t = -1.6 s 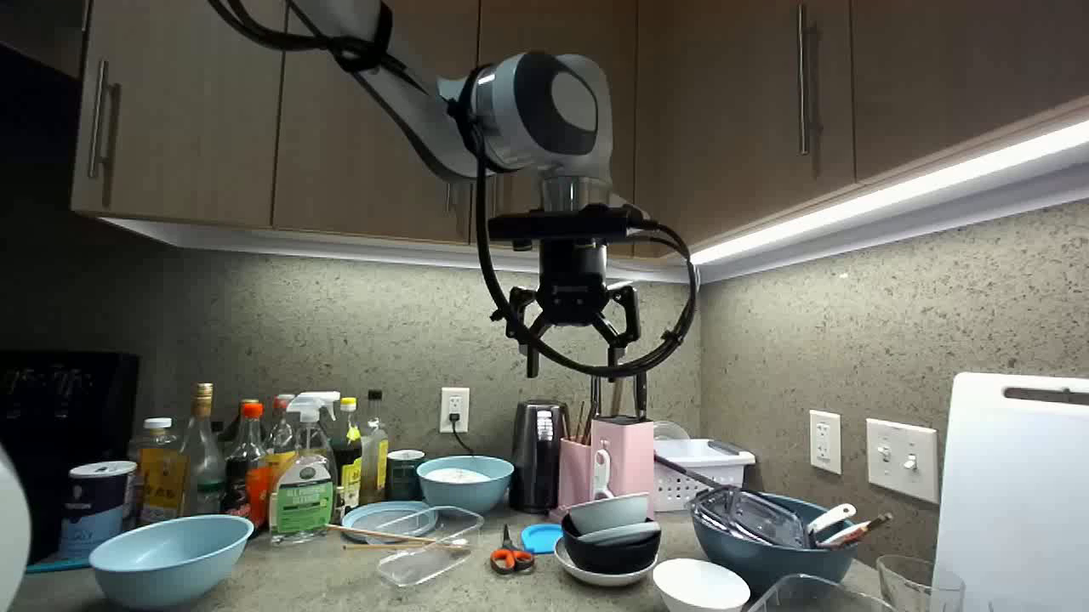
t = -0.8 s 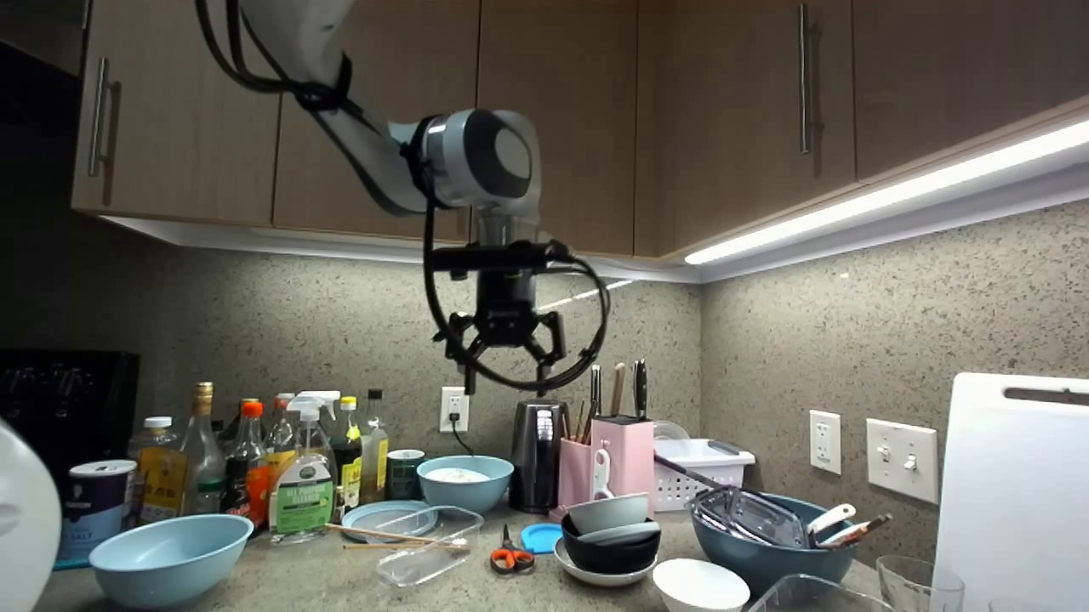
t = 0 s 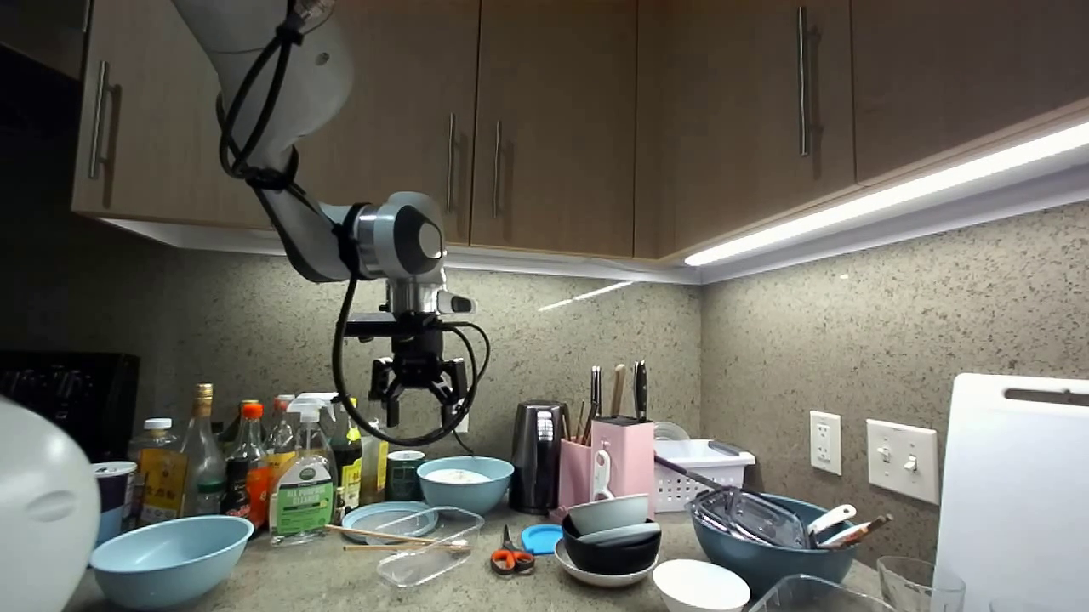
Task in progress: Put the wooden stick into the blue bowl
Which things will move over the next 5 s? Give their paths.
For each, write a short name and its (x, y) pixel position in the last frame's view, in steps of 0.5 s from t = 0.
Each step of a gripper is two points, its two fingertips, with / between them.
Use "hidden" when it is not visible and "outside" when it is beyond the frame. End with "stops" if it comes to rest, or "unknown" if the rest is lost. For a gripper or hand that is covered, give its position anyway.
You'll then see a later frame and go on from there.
gripper: (445, 429)/(395, 426) (400, 451)/(357, 433) (363, 482)/(343, 447) (383, 498)/(370, 461) (367, 515)/(359, 477) (344, 539)/(344, 510) (343, 532)/(345, 522) (346, 527)/(347, 522) (343, 538)/(349, 518) (342, 541)/(347, 523) (342, 535)/(343, 532)

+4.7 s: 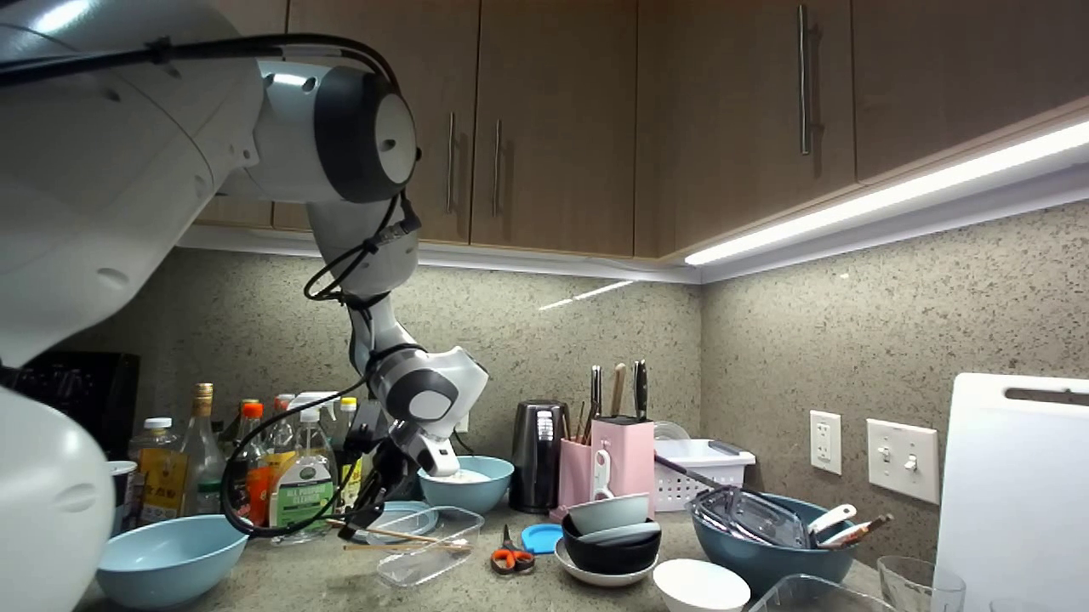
wooden stick: (397, 535) (390, 516) (384, 496) (380, 479) (384, 466) (387, 453) (394, 452) (402, 456) (411, 461) (422, 471) (429, 477)
gripper: (342, 538)/(345, 528) (339, 534)/(339, 532) (325, 533)/(324, 531) (340, 485)/(338, 484) (349, 472)/(347, 470) (362, 463)/(360, 461) (377, 462)/(374, 461) (375, 470)/(372, 468) (383, 476)/(380, 475) (401, 487)/(398, 485) (406, 490)/(404, 488)

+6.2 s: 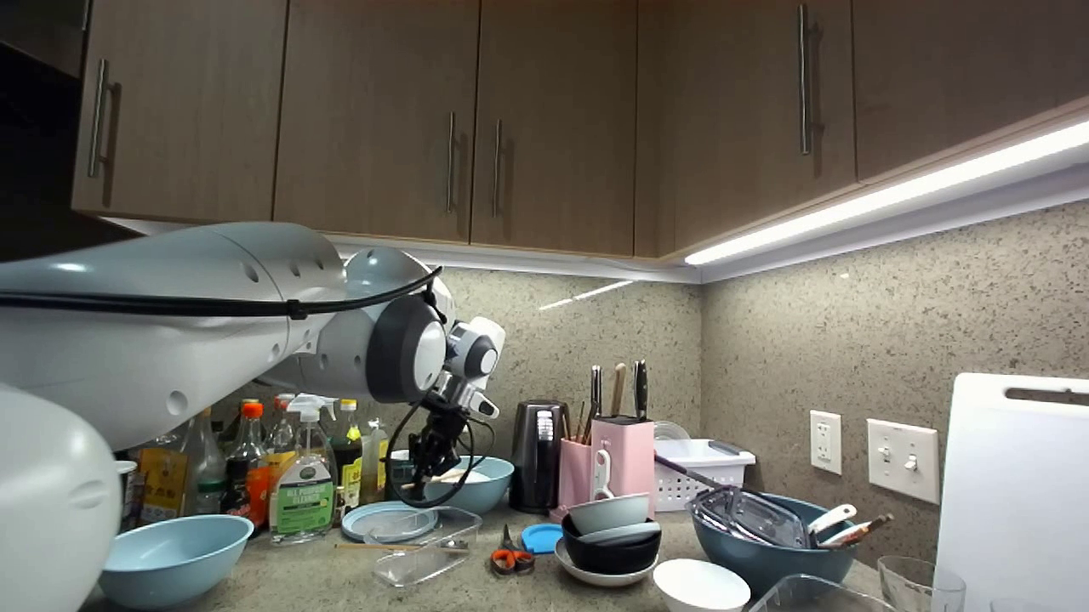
wooden stick: (432, 481) (411, 509) (389, 537) (369, 563) stops
gripper: (416, 493)/(414, 492) (386, 481)/(381, 477) (390, 476)/(370, 462) (406, 478)/(383, 456) (420, 489)/(393, 471) stops

